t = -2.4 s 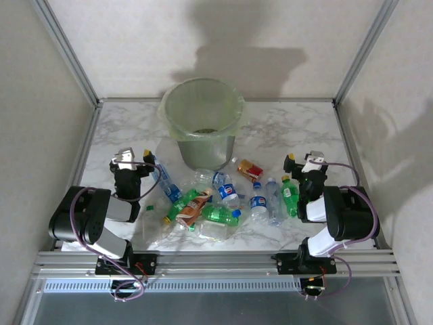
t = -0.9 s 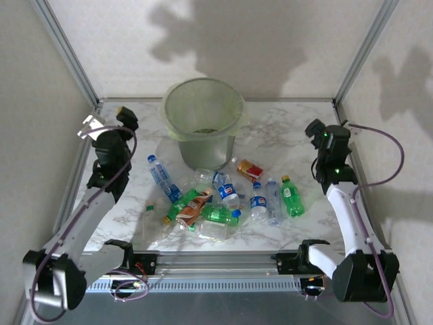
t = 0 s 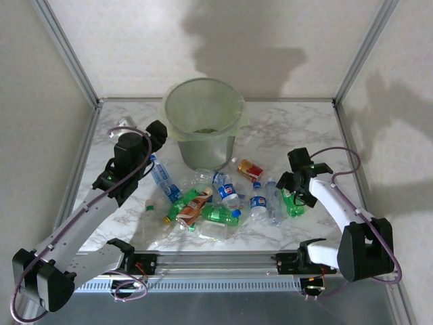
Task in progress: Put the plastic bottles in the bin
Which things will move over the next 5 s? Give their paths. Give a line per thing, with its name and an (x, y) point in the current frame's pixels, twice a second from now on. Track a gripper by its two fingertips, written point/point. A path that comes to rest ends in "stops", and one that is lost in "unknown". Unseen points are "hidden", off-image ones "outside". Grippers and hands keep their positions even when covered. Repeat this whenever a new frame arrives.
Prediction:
green bottle with yellow cap: (292, 198) (292, 198) (293, 199) (287, 179) (273, 156) (238, 148) (228, 147) (227, 147) (223, 140) (206, 107) (200, 107)
robot's left gripper: (145, 134)/(159, 123) (146, 132)/(160, 121) (149, 133)/(162, 122) (149, 129)/(163, 117) (160, 100)/(177, 89) (209, 114)/(224, 111) (219, 122)/(230, 121) (223, 125)/(230, 125) (223, 120)/(228, 119) (189, 86)/(195, 83) (181, 89)/(187, 86)
robot's right gripper: (284, 188)/(305, 200) (282, 189)/(303, 201) (285, 194)/(302, 205) (288, 191)/(301, 200) (263, 151)/(278, 156) (225, 150)/(240, 147) (218, 151)/(233, 148) (217, 152)/(232, 148) (216, 148)/(238, 144) (251, 133)/(278, 137) (270, 138)/(296, 149)

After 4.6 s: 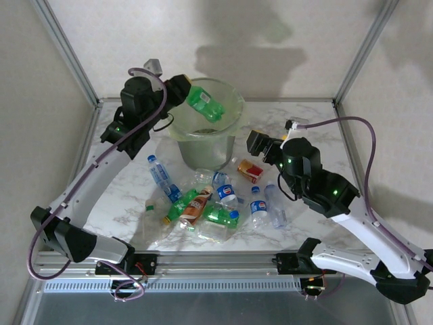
green bottle with yellow cap: (202, 101) (199, 108) (199, 115) (201, 123) (204, 130) (206, 136) stops
Pepsi bottle with blue cap: (226, 194) (226, 194) (226, 194) (226, 194) (226, 194) (226, 194) (226, 194) (226, 194) (227, 192) (231, 188) (238, 176)
robot's left gripper: (183, 82)/(188, 79) (181, 91)/(187, 87) (186, 98)/(193, 95) (181, 99)/(200, 94) (165, 85)/(187, 77) (168, 108)/(188, 101) (171, 113)/(188, 106) (172, 117)/(189, 109) stops
robot's right gripper: (254, 132)/(282, 137) (276, 139)/(301, 152) (285, 148)/(307, 163) (284, 154)/(306, 170) (250, 167)/(273, 174) (220, 188)/(242, 187) (219, 193)/(238, 191) (218, 195)/(236, 194) (220, 193)/(235, 191) (223, 187)/(235, 186) (235, 177)/(247, 177)

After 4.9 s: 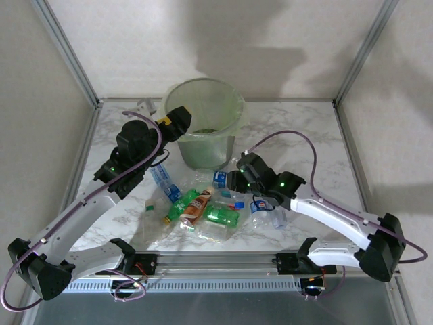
Pepsi bottle with blue cap: (239, 181) (234, 152) (229, 123) (225, 94) (212, 93) (206, 131) hidden hidden hidden hidden hidden
water bottle with light blue label: (160, 173) (160, 173) (160, 173) (160, 173) (160, 173) (160, 173) (160, 173) (161, 174) (162, 175) (161, 173) (153, 156)
robot's left gripper: (170, 117)/(186, 108) (168, 118)/(185, 108) (166, 117)/(183, 107) (150, 121)/(167, 109) (131, 150)/(148, 134) (136, 166)/(153, 150) (144, 172)/(161, 155) (149, 177)/(164, 163) (152, 178)/(165, 167) (153, 175)/(164, 166) (143, 166)/(153, 157)
robot's right gripper: (231, 179)/(243, 179) (246, 166)/(258, 168) (247, 128)/(259, 131) (221, 89)/(234, 91) (207, 88)/(220, 90) (200, 93)/(221, 97) (215, 97)/(237, 101) (234, 125)/(255, 131) (245, 143)/(266, 149) (251, 143)/(272, 151) (256, 143)/(277, 151)

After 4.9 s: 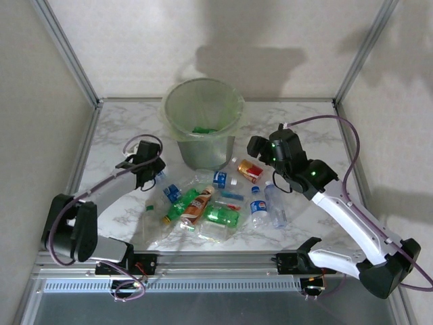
water bottle with light blue label: (156, 168) (140, 108) (170, 92) (197, 106) (201, 121) (204, 133) hidden hidden hidden hidden hidden
clear bluish bottle with white cap: (275, 205) (275, 205) (275, 205) (275, 205) (275, 205) (275, 205) (275, 205) (275, 205) (277, 206) (277, 207) (276, 186)
robot's left gripper: (146, 171)/(156, 163) (124, 116)/(135, 107) (174, 83)/(187, 78) (194, 105)/(207, 103) (191, 111)/(210, 108) (185, 97)/(205, 91) (180, 103)/(198, 96) (171, 106)/(186, 98) (168, 109)/(183, 100) (168, 112)/(182, 103) (166, 114)/(180, 104)
robot's right gripper: (254, 142)/(276, 151) (264, 143)/(285, 153) (267, 143)/(288, 154) (271, 147)/(292, 158) (272, 153)/(293, 164) (271, 174)/(295, 185) (266, 191)/(289, 199) (265, 191)/(286, 197) (269, 194)/(285, 199) (275, 190)/(288, 195) (278, 170)/(290, 175)

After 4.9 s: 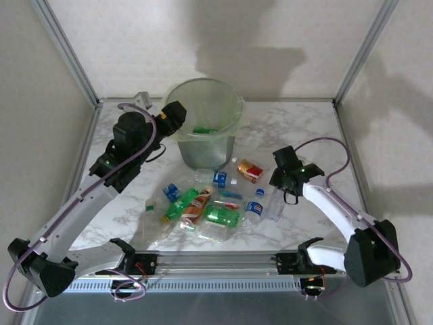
clear bluish bottle with white cap: (278, 197) (267, 143) (247, 106) (221, 100) (212, 116) (201, 124) (197, 125) stops
robot's left gripper: (167, 114)/(181, 104) (164, 114)/(178, 104) (159, 115)/(173, 104) (156, 118)/(169, 107) (155, 118)/(168, 107) (154, 120)/(168, 108) (145, 157)/(160, 147) (140, 206)/(158, 197) (139, 225)/(158, 215) (143, 224)/(159, 215) (143, 220)/(156, 212)
robot's right gripper: (277, 180)/(290, 185) (279, 118)/(291, 124) (245, 76)/(256, 83) (217, 80)/(228, 85) (209, 91)/(223, 95) (208, 88)/(227, 94) (219, 101)/(240, 106) (228, 115)/(249, 120) (231, 120)/(252, 124) (232, 121)/(252, 125) (232, 124)/(253, 128)

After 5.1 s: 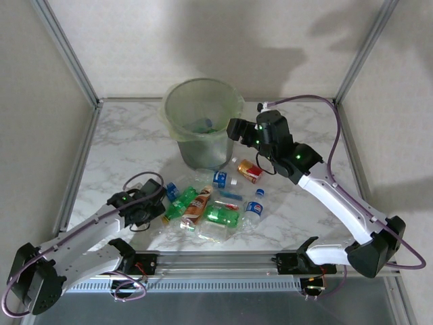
clear bottle with green neck band: (152, 215) (158, 148) (187, 113) (190, 112) (193, 111) (196, 110) (197, 116) (199, 123) (200, 128) stops
robot's left gripper: (144, 215)/(157, 207) (152, 146)/(164, 136) (183, 113)/(192, 103) (193, 114)/(201, 104) (196, 112)/(204, 102) (190, 104)/(199, 94) (191, 110)/(202, 101) (188, 112)/(204, 99) (183, 95)/(202, 83) (150, 103)/(169, 90) (148, 114)/(165, 101)
robot's right gripper: (233, 124)/(253, 129) (215, 133)/(236, 133) (200, 143)/(218, 137) (192, 134)/(212, 129) (194, 128)/(216, 124) (233, 128)/(259, 131) (264, 145)/(288, 155) (268, 144)/(292, 155) (264, 146)/(288, 156) (250, 155)/(274, 161) (243, 162)/(266, 165)

